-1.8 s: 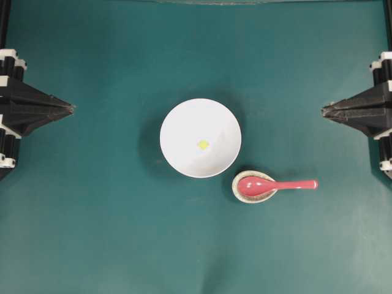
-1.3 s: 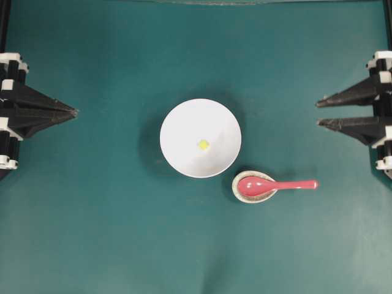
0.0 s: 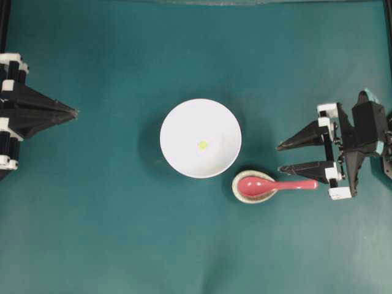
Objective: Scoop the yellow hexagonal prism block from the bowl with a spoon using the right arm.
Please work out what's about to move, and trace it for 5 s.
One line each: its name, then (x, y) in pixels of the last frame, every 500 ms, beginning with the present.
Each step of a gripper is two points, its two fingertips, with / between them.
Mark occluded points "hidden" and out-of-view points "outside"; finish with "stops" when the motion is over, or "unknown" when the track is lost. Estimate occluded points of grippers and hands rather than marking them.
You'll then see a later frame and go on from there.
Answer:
robot's right gripper: (286, 176)/(282, 140) (285, 194)/(282, 160) (287, 199)/(285, 166) (287, 199)/(285, 166) (288, 199)/(286, 166) (288, 194)/(286, 171) (286, 193)/(285, 173) (288, 198)/(287, 168) (288, 198)/(287, 168) (287, 198)/(286, 169) (285, 194)/(284, 174)

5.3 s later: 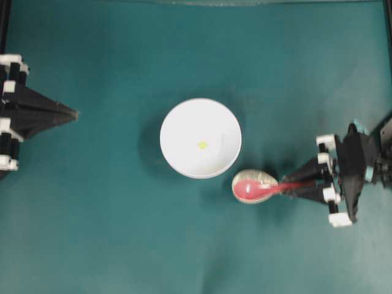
red spoon: (271, 188) (262, 175) (252, 151) (244, 143) (235, 135) (232, 138) (226, 140) (210, 138) (199, 133) (194, 129) (198, 119)
yellow hexagonal block: (203, 145) (203, 145) (203, 145) (203, 145) (203, 145) (202, 145) (199, 144) (183, 139) (175, 134) (171, 131) (173, 120)
robot's right gripper: (288, 197)/(285, 176) (279, 184)/(278, 162) (268, 159)/(270, 139) (259, 147)/(262, 127) (246, 142)/(250, 122) (243, 144)/(247, 125) (234, 147)/(238, 128) (215, 142)/(219, 123) (206, 137)/(210, 118) (203, 134)/(207, 115) (207, 124)/(210, 102)

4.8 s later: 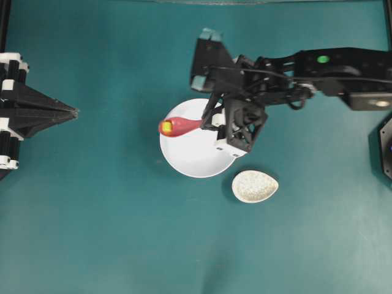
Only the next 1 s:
red spoon: (191, 125) (209, 109) (216, 107)
yellow hexagonal block: (167, 127) (184, 108) (193, 107)
robot's right gripper: (202, 131)/(206, 110) (226, 117)/(230, 94) (236, 116)/(239, 93)

